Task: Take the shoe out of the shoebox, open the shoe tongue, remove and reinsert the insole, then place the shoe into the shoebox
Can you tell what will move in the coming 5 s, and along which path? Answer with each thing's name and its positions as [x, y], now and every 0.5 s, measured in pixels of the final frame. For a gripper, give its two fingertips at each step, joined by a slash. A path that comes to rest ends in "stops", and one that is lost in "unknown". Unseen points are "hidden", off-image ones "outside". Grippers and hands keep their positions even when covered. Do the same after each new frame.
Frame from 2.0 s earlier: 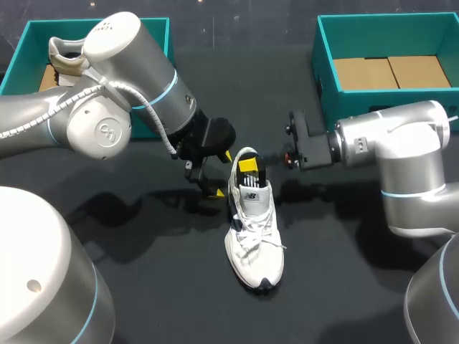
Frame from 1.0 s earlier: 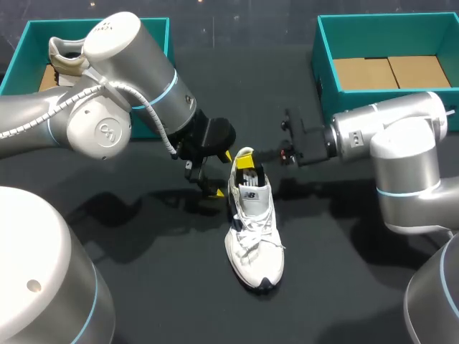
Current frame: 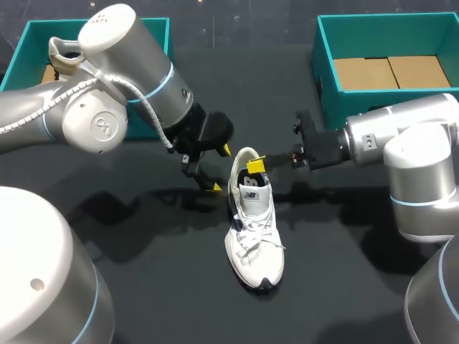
robot's left gripper: [225, 158]/[218, 190] [209, 149]/[199, 181] [189, 142]/[178, 173] [168, 132]/[155, 163] [144, 119]/[123, 148] [138, 113]/[115, 141] stops
robot's right gripper: [248, 170]/[250, 167] [279, 168]/[283, 167] [305, 162]/[311, 163] [317, 152]/[325, 152] [309, 145]/[311, 145] [284, 147]/[284, 147] [261, 152]/[262, 152] [248, 151]/[248, 151] [245, 160]/[245, 160] [247, 173]/[247, 173] [256, 186]/[256, 186]

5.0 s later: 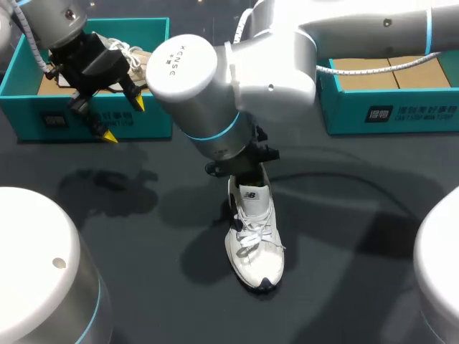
robot's right gripper: [255, 185]/[255, 185] [256, 195]/[256, 195] [261, 187]/[261, 187] [258, 192]/[258, 192] [256, 183]/[256, 183] [250, 184]/[250, 184] [248, 172]/[248, 172] [246, 186]/[247, 186] [239, 190]/[248, 187] [244, 193]/[257, 190] [234, 196]/[268, 189]

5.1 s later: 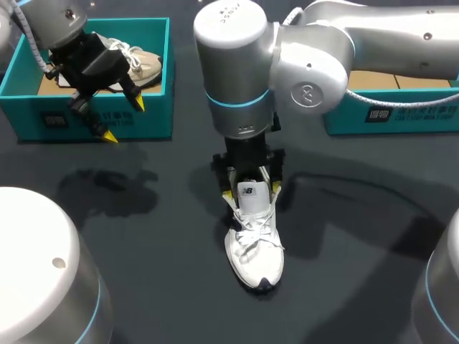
robot's right gripper: [232, 197]/[269, 190] [234, 198]/[269, 192] [232, 205]/[272, 198] [234, 211]/[275, 206] [246, 236]/[277, 234] [258, 238]/[271, 236] [248, 216]/[259, 214] [248, 211]/[257, 209] [251, 203]/[260, 200] [245, 188]/[255, 185] [237, 170]/[256, 151]

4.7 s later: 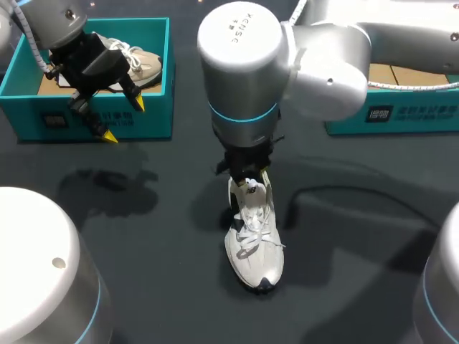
white sneaker: [254, 224] [254, 224] [254, 224] [254, 224] [254, 224] [254, 224] [254, 224] [254, 224] [254, 224] [252, 221] [253, 214]
robot's right gripper: [242, 182]/[255, 175] [232, 169]/[254, 137] [244, 169]/[252, 131] [244, 166]/[245, 129] [245, 171]/[242, 138] [246, 172]/[243, 148] [246, 177]/[244, 156] [246, 177]/[244, 160] [245, 176]/[242, 162] [245, 173]/[244, 169] [250, 159]/[249, 154]

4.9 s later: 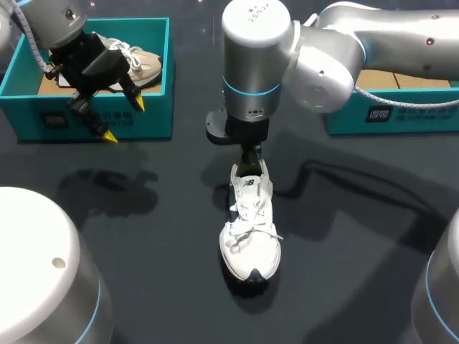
white sneaker: [250, 219] [263, 193] [279, 174] [309, 136] [343, 94] [407, 55] [445, 32] [444, 31] [442, 31] [436, 29] [424, 25]
robot's right gripper: [248, 164]/[247, 159] [263, 128]/[262, 123] [272, 117]/[272, 112] [324, 41]/[322, 36] [337, 36]/[336, 31] outside outside outside outside outside outside

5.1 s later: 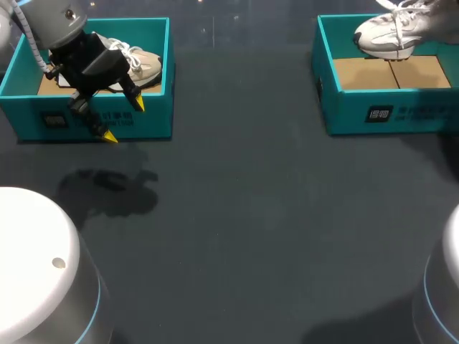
white sneaker: [422, 24] [418, 35] [415, 43] [411, 53] [408, 66] [404, 78] [402, 83] [402, 87] [403, 89] stops
robot's right gripper: outside outside outside outside outside outside [455, 76]/outside [456, 80]/outside [455, 84]/outside [453, 88]/[458, 86] [450, 92]/outside

